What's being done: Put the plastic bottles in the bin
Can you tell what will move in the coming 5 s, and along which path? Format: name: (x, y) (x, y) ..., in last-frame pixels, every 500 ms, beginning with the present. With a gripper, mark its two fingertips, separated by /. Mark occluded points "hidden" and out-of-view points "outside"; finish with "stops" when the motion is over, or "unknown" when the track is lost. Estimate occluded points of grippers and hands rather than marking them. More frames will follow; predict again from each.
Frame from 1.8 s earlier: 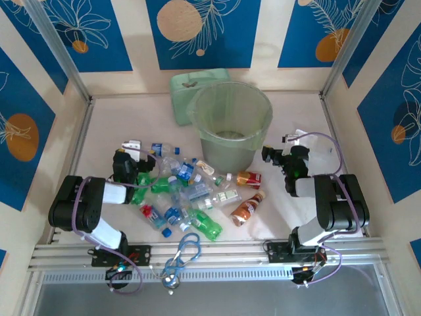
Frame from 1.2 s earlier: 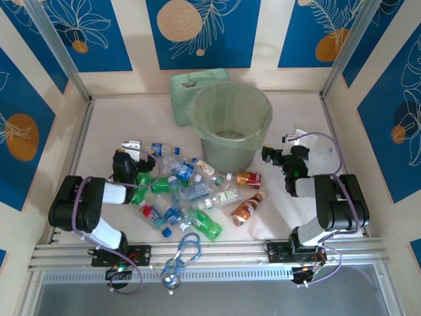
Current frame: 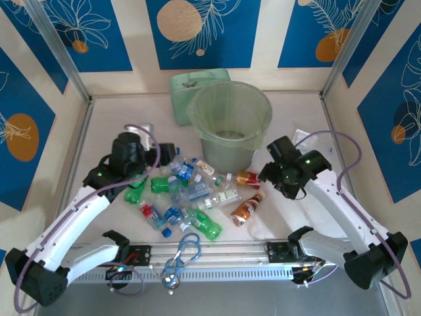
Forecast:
brown coffee bottle: (247, 209) (247, 209) (248, 209) (251, 209) (254, 207) (259, 184) (244, 149) (229, 132) (226, 129) (230, 112) (233, 105)
robot's left gripper: (151, 146)/(172, 146) (170, 165)/(191, 169) (160, 182)/(181, 184) (163, 181)/(182, 183) (166, 176)/(184, 178) (176, 161)/(196, 167) (213, 146)/(225, 155) (221, 147)/(230, 157) (222, 147)/(229, 154) (217, 136)/(227, 143) (226, 112)/(239, 118)
robot's right gripper: (267, 178)/(286, 189) (247, 198)/(267, 206) (244, 202)/(261, 212) (248, 201)/(262, 212) (251, 202)/(261, 210) (258, 174)/(267, 180) (240, 134)/(249, 139) (223, 121)/(233, 126) (222, 120)/(231, 124) (251, 100)/(271, 115) (276, 122)/(293, 139)

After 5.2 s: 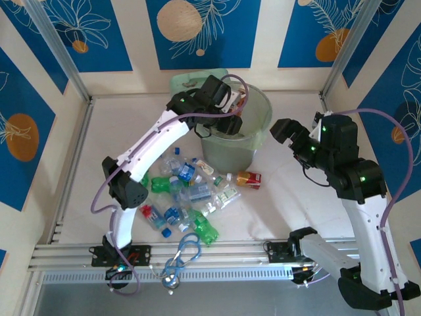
clear unlabelled bottle: (181, 199) (181, 199) (181, 199) (181, 200) (182, 200) (183, 201) (182, 190) (187, 172) (188, 167) (191, 157) (204, 135)
robot's left gripper: (224, 120)/(236, 126) (220, 121)/(239, 128) (167, 105)/(194, 108) (129, 143)/(152, 136) (131, 153)/(151, 145) (134, 154)/(153, 146) (140, 151)/(158, 143) (171, 134)/(180, 129) (182, 140)/(188, 138) (183, 141)/(187, 140) (182, 92)/(184, 89)
robot's right gripper: (275, 128)/(293, 145) (268, 133)/(286, 148) (201, 184)/(225, 177) (182, 207)/(202, 197) (176, 210)/(193, 200) (177, 208)/(191, 200) (180, 200)/(192, 194) (184, 174)/(196, 168) (184, 175)/(196, 169) (182, 176)/(200, 166) (243, 126)/(273, 124)

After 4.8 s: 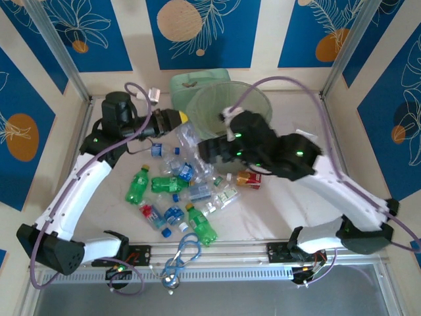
clear unlabelled bottle: (194, 149) (219, 115) (232, 108) (234, 125) (232, 135) (231, 136) (231, 136) (231, 136) (231, 136) (231, 136) hidden
blue-label bottle with white cap: (180, 169) (180, 169) (180, 169) (180, 169) (180, 169) (180, 169) (180, 169) (181, 170) (182, 170) (180, 163) (177, 145)
robot's left gripper: (183, 121)/(186, 118) (198, 77)/(201, 73) (219, 87)/(224, 84) (217, 95)/(231, 89) (193, 86)/(213, 80) (152, 143)/(169, 130) (151, 156)/(164, 141) (156, 167)/(168, 151) (161, 170)/(172, 155) (166, 168)/(174, 157) (165, 162)/(173, 153)
robot's right gripper: (203, 146)/(231, 136) (272, 133)/(300, 142) (274, 148)/(299, 161) (271, 149)/(296, 161) (253, 150)/(277, 155) (218, 162)/(243, 157) (210, 167)/(234, 161) (205, 166)/(229, 161) (205, 165)/(230, 160) (206, 166)/(231, 161) (210, 164)/(235, 161)

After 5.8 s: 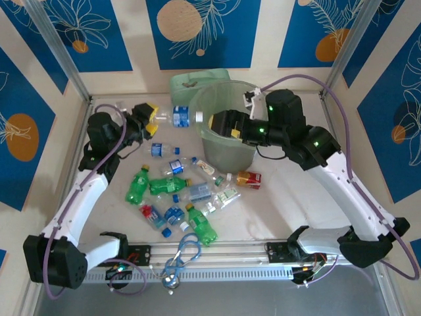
blue-label bottle with white cap: (172, 117) (188, 106) (201, 97) (203, 98) (210, 98) (234, 97) (239, 115) (242, 129) hidden hidden hidden
robot's left gripper: (157, 119)/(156, 108) (173, 85)/(169, 76) (188, 91)/(184, 82) (189, 94)/(186, 85) (190, 101)/(187, 86) (147, 114)/(163, 101) (137, 146)/(156, 133) (131, 147)/(148, 133) (135, 155)/(147, 138) (140, 155)/(150, 138) (146, 155)/(157, 139)
robot's right gripper: (211, 123)/(230, 129) (200, 96)/(216, 104) (199, 90)/(214, 99) (203, 93)/(216, 101) (207, 91)/(220, 100) (232, 91)/(247, 102) (227, 105)/(245, 115) (223, 100)/(244, 109) (213, 127)/(236, 129) (207, 144)/(231, 145) (206, 143)/(230, 145)

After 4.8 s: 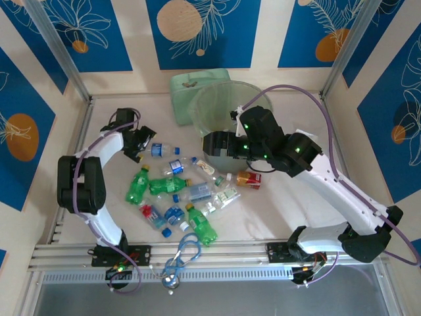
Pepsi bottle with blue cap: (160, 150) (160, 149) (161, 149) (160, 147) (161, 137) (164, 122) (167, 107) (169, 101) (169, 101) (201, 92) (223, 102)
robot's left gripper: (143, 156)/(154, 139) (147, 154)/(158, 138) (149, 153)/(158, 140) (151, 151)/(159, 141) (142, 131)/(149, 120) (149, 106)/(152, 95) (161, 97)/(159, 87) (165, 97)/(163, 87) (165, 98)/(162, 86) (161, 104)/(164, 85) (134, 145)/(152, 132)
robot's right gripper: (206, 144)/(230, 145) (209, 142)/(233, 144) (213, 141)/(236, 144) (217, 141)/(240, 145) (211, 141)/(234, 143) (187, 124)/(208, 127) (190, 113)/(203, 117) (183, 112)/(192, 115) (185, 112)/(189, 114) (210, 101)/(214, 103) (235, 111)/(239, 114)

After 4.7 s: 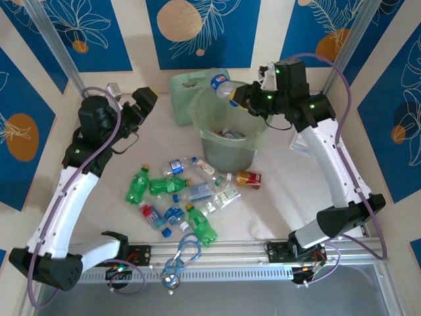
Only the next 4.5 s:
Pepsi bottle with blue cap: (222, 86) (223, 113) (225, 134) (224, 133) hidden hidden hidden hidden hidden hidden
green bottle with yellow cap: (137, 186) (137, 186) (137, 186) (137, 186) (136, 185) (134, 182) (139, 170) (153, 147) (167, 124) (176, 111)
robot's left gripper: (145, 111)/(157, 94) (127, 165)/(149, 154) (118, 184)/(143, 176) (123, 187)/(147, 182) (123, 185)/(146, 181) (127, 183)/(145, 180) (125, 174)/(141, 170) (136, 141)/(146, 130) (166, 119)/(164, 105) (182, 109)/(175, 96)
robot's right gripper: (232, 99)/(236, 102) (230, 116)/(237, 121) (227, 107)/(243, 116) (219, 125)/(235, 132) (217, 134)/(233, 141) (217, 140)/(233, 146) (208, 146)/(225, 150) (182, 154)/(201, 153) (175, 139)/(194, 140) (178, 131)/(197, 133)

